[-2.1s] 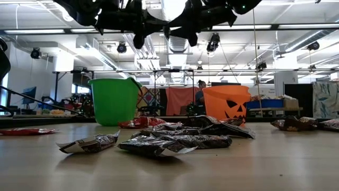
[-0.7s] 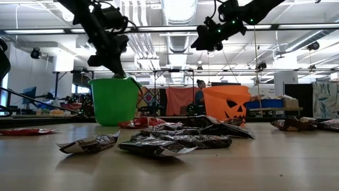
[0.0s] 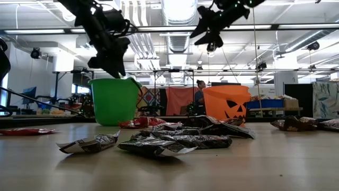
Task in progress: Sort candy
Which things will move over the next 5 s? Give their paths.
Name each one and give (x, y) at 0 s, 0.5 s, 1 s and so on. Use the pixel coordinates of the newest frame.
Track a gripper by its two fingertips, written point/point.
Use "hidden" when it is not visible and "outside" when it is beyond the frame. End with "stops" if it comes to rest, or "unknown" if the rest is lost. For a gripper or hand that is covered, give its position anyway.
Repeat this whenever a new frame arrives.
brown candy packet: (231, 123) (231, 123) (231, 123) (231, 123) (231, 123) (231, 123) (231, 123) (231, 123) (204, 80) (179, 36) (206, 51)
robot's left gripper: (119, 78)/(124, 76) (131, 19)/(133, 12) outside outside outside outside outside outside outside outside (113, 6)/outside
robot's right gripper: (190, 38)/(194, 44) (215, 32)/(222, 41) (229, 52)/(247, 60) (219, 85)/(243, 92) (213, 101)/(236, 109) (221, 123)/(244, 129) (220, 124)/(243, 129) (226, 125)/(232, 127) (197, 73)/(201, 76) (176, 35)/(178, 37) (210, 55)/(213, 56)

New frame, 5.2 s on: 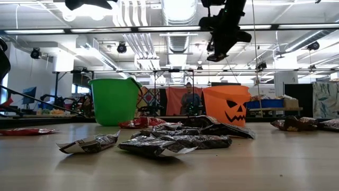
brown candy packet: (217, 57) (203, 51) (220, 73) (222, 78) hidden hidden hidden hidden hidden hidden hidden
robot's left gripper: (113, 8)/(117, 2) (112, 16)/(117, 11) (110, 21)/(115, 18) (109, 17)/(115, 15) (106, 25)/(112, 23) (84, 34)/(90, 26) (58, 65)/(68, 59) (36, 107)/(46, 103) (31, 124)/(52, 122) (29, 134)/(46, 134) (37, 133)/(45, 132)
robot's right gripper: (217, 58)/(220, 58) (203, 52)/(205, 54) (219, 73)/(221, 74) (222, 78)/(224, 80) (216, 75)/(223, 79) (205, 50)/(212, 57) (201, 44)/(209, 52) stops

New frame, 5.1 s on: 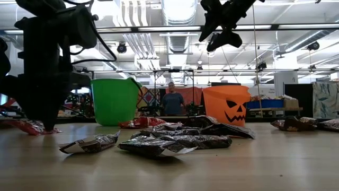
red candy packet: (33, 127) (43, 124) (50, 133) (50, 132) (51, 131) (51, 129) (56, 111) (67, 67) (73, 41) hidden hidden
robot's left gripper: (39, 131)/(46, 131) (50, 106)/(55, 106) (65, 84)/(70, 81) (60, 101)/(73, 94) (54, 130)/(66, 128) (53, 138)/(61, 139) (61, 131)/(63, 131) (71, 97)/(73, 96) outside outside outside
robot's right gripper: (200, 42)/(207, 51) (200, 41)/(207, 50) (200, 40)/(207, 49) (199, 38)/(206, 48) (199, 38)/(206, 48) (199, 38)/(206, 48) (199, 37)/(206, 47) (200, 38)/(207, 48) (200, 38)/(207, 48) (200, 37)/(206, 47) (199, 33)/(206, 44)

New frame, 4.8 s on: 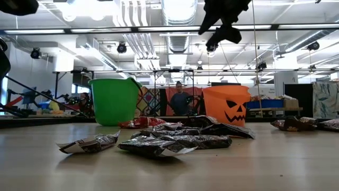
brown candy packet: (200, 122) (200, 122) (200, 122) (200, 122) (200, 122) (198, 118) (195, 111) (191, 104) (182, 69) (168, 16) (184, 35)
robot's right gripper: (199, 35)/(206, 45) (199, 32)/(206, 43) (202, 25)/(211, 39) (238, 27)/(251, 41) (204, 86)/(217, 93) (196, 120)/(208, 121) (196, 121)/(204, 122) (198, 118)/(200, 119) (169, 51)/(171, 52) (169, 16)/(170, 17) (184, 34)/(185, 35)

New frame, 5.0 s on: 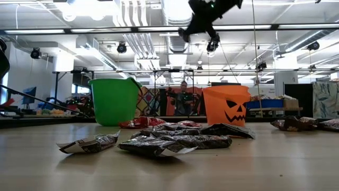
brown candy packet: (184, 35) (228, 62) hidden hidden hidden hidden hidden hidden hidden hidden hidden
robot's left gripper: outside (114, 6)/(116, 3) (114, 5)/(117, 2) (113, 19)/(115, 15) (113, 31)/(113, 25) (152, 45)/(153, 38) (158, 97)/(159, 93) (153, 115)/(163, 109) (152, 115)/(169, 106) (161, 134)/(179, 132) (175, 128)/(176, 128)
robot's right gripper: (184, 34)/(185, 35) (227, 60)/(227, 61) (228, 68)/(231, 70) (226, 48)/(233, 53) (238, 19)/(245, 28) (235, 10)/(243, 19) outside outside outside outside outside

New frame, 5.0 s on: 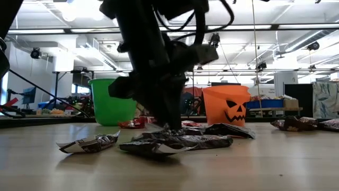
shiny dark candy packet: (167, 128) (146, 77) (124, 27) (119, 40) (119, 69) hidden hidden hidden hidden hidden hidden
robot's left gripper: (175, 128)/(176, 128) (155, 17)/(155, 16) (131, 8)/(132, 7) (120, 50)/(120, 50) (126, 68)/(126, 68) (127, 81)/(128, 81) (126, 83)/(128, 82) (122, 79)/(127, 77) (129, 38)/(133, 32) (126, 5)/outside outside
robot's right gripper: outside outside outside/(208, 6) (196, 30)/(202, 35) (193, 46)/(199, 50) (194, 48)/(200, 52) (196, 49)/(203, 53) (203, 43)/(210, 49) (233, 50)/(245, 56) (264, 85)/(280, 89) (280, 120)/(297, 120)

